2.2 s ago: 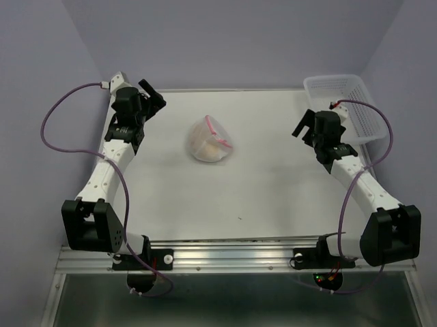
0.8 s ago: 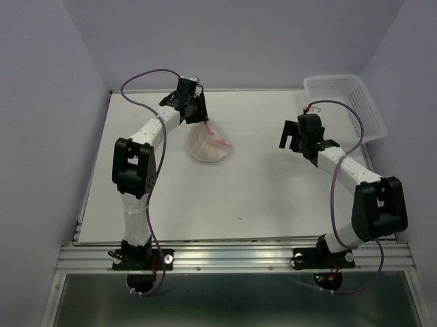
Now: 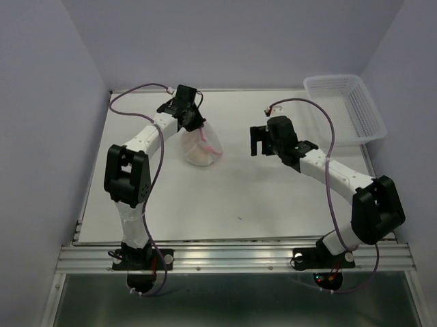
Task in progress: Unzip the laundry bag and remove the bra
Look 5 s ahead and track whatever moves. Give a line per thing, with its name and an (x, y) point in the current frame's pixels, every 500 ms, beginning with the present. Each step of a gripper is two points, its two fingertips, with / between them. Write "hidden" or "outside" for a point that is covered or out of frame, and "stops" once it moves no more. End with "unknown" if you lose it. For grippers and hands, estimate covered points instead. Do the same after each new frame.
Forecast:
white mesh laundry bag with pink zipper: (201, 144) (197, 148) (193, 150) (193, 149) (193, 150) (194, 150) (197, 151) (200, 155) (200, 157) (202, 159) (205, 158)
robot's left gripper: (202, 125)/(202, 125) (193, 128)/(193, 128) (192, 130)/(192, 130) (192, 130)/(192, 130) (192, 130)/(192, 130) (192, 130)/(192, 130) (193, 131)/(193, 131) (194, 136)/(194, 136) stops
robot's right gripper: (253, 145)/(274, 142) (213, 146)/(231, 137) (201, 150)/(211, 140) (204, 146)/(211, 139) (205, 145)/(209, 141) (207, 143)/(207, 143) (213, 143)/(213, 143) (215, 146)/(215, 146) (212, 151)/(212, 151) (217, 150)/(217, 150) (223, 148)/(223, 148)

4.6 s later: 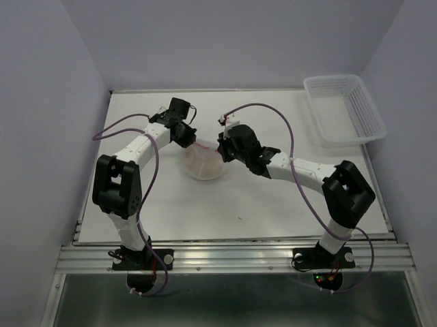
white mesh laundry bag with pink zipper: (203, 160) (206, 157) (207, 155) (207, 155) (207, 155) (206, 154) (203, 152) (202, 149) (204, 149) (212, 149) (214, 148)
robot's left gripper: (192, 141)/(192, 141) (195, 137)/(195, 137) (186, 139)/(202, 129) (196, 144)/(211, 136) (201, 150)/(213, 143) (209, 147)/(209, 147) (203, 143)/(204, 143) (198, 140)/(198, 140) (196, 139)/(196, 138) (189, 135)/(206, 127) (202, 107)/(219, 121)
robot's right gripper: (220, 149)/(220, 149) (224, 148)/(224, 148) (224, 151)/(224, 151) (213, 151)/(213, 151) (209, 151)/(209, 151) (209, 150)/(209, 150) (215, 149)/(215, 149) (225, 149)/(225, 149) (227, 144)/(227, 144) (229, 132)/(229, 132) (225, 133)/(225, 133)

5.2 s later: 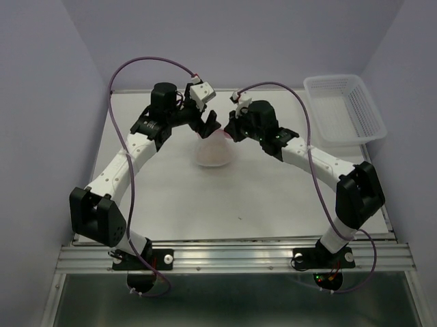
white mesh laundry bag with pink zipper: (214, 148) (220, 146) (228, 152) (227, 155) (225, 159) (220, 163) (216, 162) (216, 162) (216, 162) (215, 160) (213, 158)
robot's left gripper: (207, 106)/(221, 124) (216, 116)/(221, 136) (217, 123)/(219, 141) (220, 132)/(221, 141) (193, 115)/(197, 125) (178, 108)/(187, 122) (202, 117)/(209, 132) (207, 101)/(219, 110) (198, 143)/(213, 136) (207, 159)/(220, 153) (215, 154)/(215, 154)
robot's right gripper: (224, 129)/(224, 129) (223, 124)/(223, 124) (222, 128)/(222, 128) (222, 130)/(222, 130) (216, 138)/(216, 138) (202, 164)/(202, 164) (217, 175)/(217, 175) (219, 172)/(219, 172) (218, 169)/(218, 169) (217, 168)/(217, 168) (221, 165)/(221, 165)

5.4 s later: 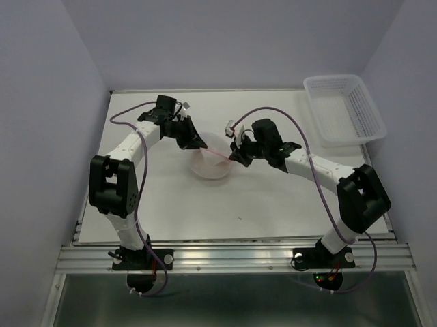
white mesh laundry bag with pink zipper: (212, 156) (213, 150) (209, 151) (197, 158) (195, 160) (210, 154) (212, 155) (212, 156) (212, 155) (209, 149) (212, 146)
robot's left gripper: (206, 147)/(206, 147) (208, 141)/(208, 141) (195, 140)/(211, 132) (189, 139)/(207, 132) (172, 138)/(191, 128) (180, 124)/(199, 115) (196, 142)/(215, 134) (202, 146)/(218, 139) (210, 149)/(210, 149) (201, 141)/(201, 141) (206, 138)/(206, 138)
robot's right gripper: (230, 158)/(230, 158) (236, 144)/(236, 144) (232, 143)/(232, 143) (215, 149)/(215, 149) (213, 148)/(213, 148) (223, 135)/(223, 135) (210, 154)/(210, 154) (209, 154)/(209, 154) (213, 154)/(213, 154) (228, 159)/(228, 159) (242, 142)/(242, 142)

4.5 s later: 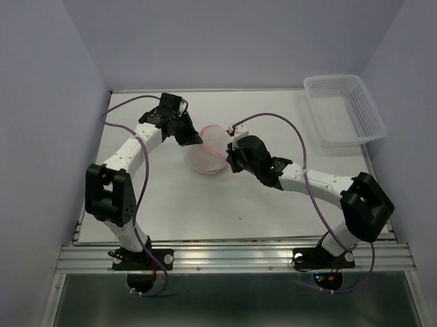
white mesh laundry bag with pink zipper: (209, 149) (212, 146) (221, 142) (221, 143) (223, 142) (224, 142) (220, 139) (221, 135) (222, 135) (217, 139) (218, 140)
robot's left gripper: (201, 141)/(201, 141) (206, 138)/(206, 138) (201, 129)/(209, 125) (191, 139)/(208, 130) (210, 148)/(224, 142) (218, 145)/(218, 145) (209, 139)/(209, 139) (214, 134)/(214, 134) (206, 124)/(219, 118) (199, 138)/(216, 130) (206, 141)/(221, 134)
robot's right gripper: (228, 159)/(228, 159) (242, 142)/(242, 142) (235, 142)/(235, 142) (221, 154)/(221, 154) (220, 152)/(220, 152) (223, 151)/(223, 151) (237, 150)/(237, 150) (246, 134)/(246, 134) (234, 146)/(234, 146) (228, 147)/(228, 147) (225, 149)/(225, 149)

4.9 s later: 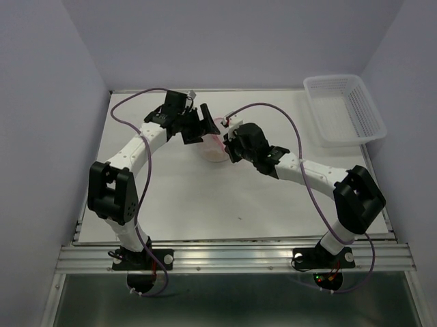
white mesh laundry bag with pink zipper: (218, 140) (219, 140) (217, 142) (213, 146) (215, 150) (220, 153) (221, 155) (221, 157) (221, 157) (221, 156) (223, 148)
robot's left gripper: (204, 140)/(220, 133) (218, 143)/(218, 143) (216, 145)/(216, 145) (207, 142)/(207, 142) (212, 147)/(212, 147) (209, 159)/(209, 159) (209, 158)/(209, 158) (204, 161)/(204, 161) (204, 165)/(204, 165) (206, 163)/(206, 163) (199, 156)/(212, 153)
robot's right gripper: (225, 148)/(225, 148) (224, 149)/(224, 149) (229, 151)/(229, 151) (234, 149)/(234, 149) (237, 150)/(238, 149) (232, 148)/(249, 139) (214, 143)/(229, 132) (230, 134)/(241, 125) (228, 149)/(237, 145) (231, 146)/(231, 146) (235, 142)/(235, 142)

